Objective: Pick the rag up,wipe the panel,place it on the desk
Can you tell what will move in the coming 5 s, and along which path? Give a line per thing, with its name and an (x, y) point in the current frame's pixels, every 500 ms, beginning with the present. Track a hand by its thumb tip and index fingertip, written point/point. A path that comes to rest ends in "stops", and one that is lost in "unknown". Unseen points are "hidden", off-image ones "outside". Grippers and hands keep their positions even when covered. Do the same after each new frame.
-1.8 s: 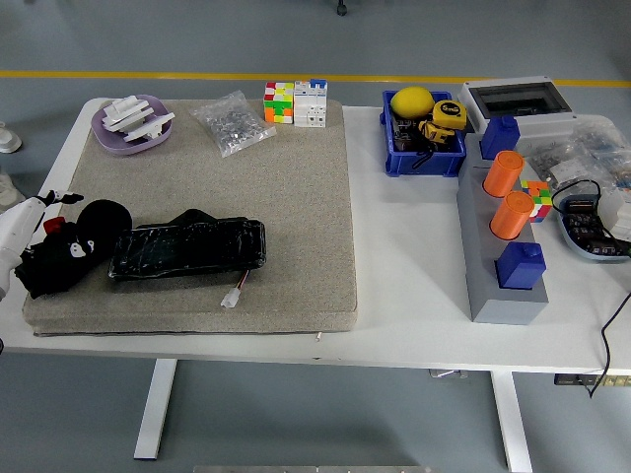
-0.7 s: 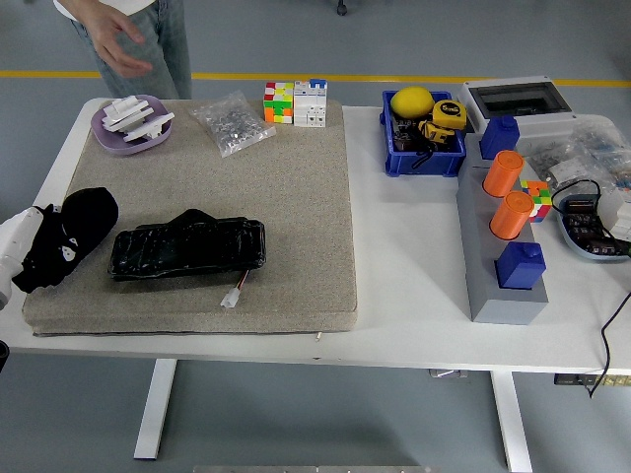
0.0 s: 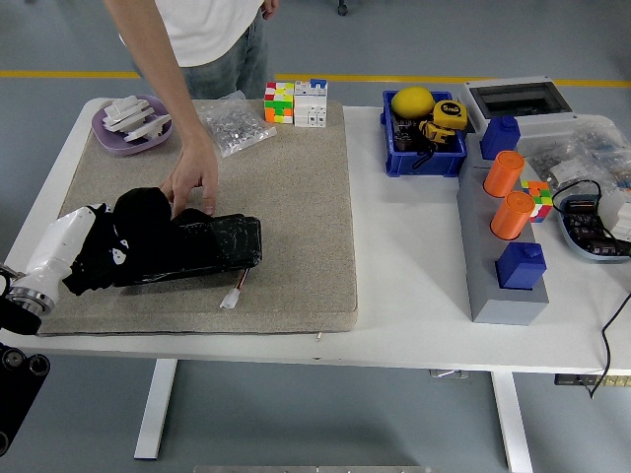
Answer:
black cloth rag: (125, 241) (151, 239) (195, 245) (231, 251) (230, 251) (188, 243) (143, 241) (111, 239) (114, 238) (165, 241) (215, 247)
white and black robot hand: (114, 210)/(119, 223) (144, 206)/(148, 220) (196, 215)/(196, 228) (237, 223)/(234, 237) (236, 222)/(233, 236) (190, 212)/(190, 225) (139, 209)/(141, 222) (103, 208)/(107, 220) (104, 206)/(109, 219) (163, 208)/(165, 222) (221, 217)/(219, 231)

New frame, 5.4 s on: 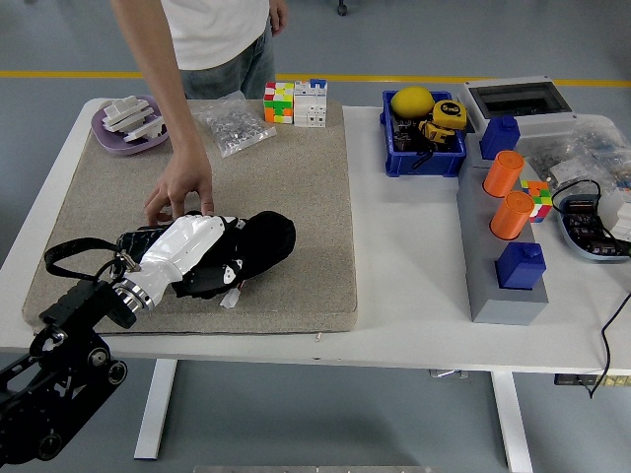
black cloth rag: (237, 254) (213, 246) (165, 242) (132, 241) (124, 240) (156, 241) (207, 251) (235, 264) (226, 260) (173, 247) (121, 246)
white and black robot hand: (246, 224)/(241, 238) (218, 217)/(216, 231) (163, 209)/(165, 223) (124, 209)/(129, 222) (115, 209)/(120, 222) (153, 209)/(156, 222) (212, 219)/(209, 234) (243, 234)/(239, 249) (230, 231)/(227, 244) (171, 214)/(173, 228) (109, 216)/(116, 229)

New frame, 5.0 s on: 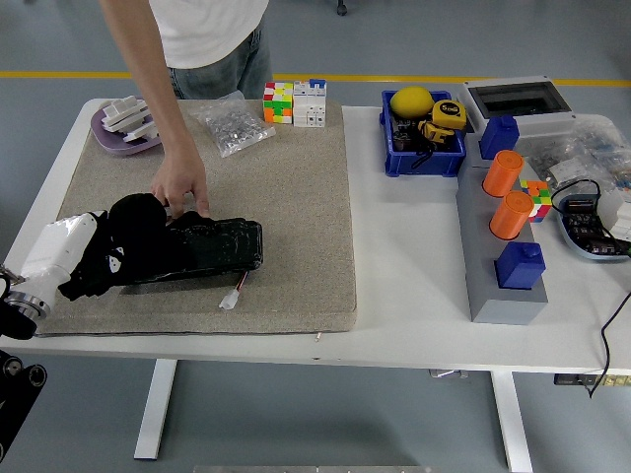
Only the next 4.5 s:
black cloth rag: (121, 246) (85, 244) (64, 246) (68, 250) stops
white and black robot hand: (109, 216)/(116, 229) (75, 215)/(81, 227) (57, 217)/(61, 229) (68, 216)/(67, 228) (80, 200)/(74, 197) (90, 182)/(78, 154) (59, 165)/(70, 150) (40, 162)/(64, 156) (41, 164)/(63, 158) (46, 168)/(66, 162)
human hand: (204, 216)/(176, 217) (154, 124)/(134, 127) (90, 27)/(81, 33) outside outside outside outside outside outside outside

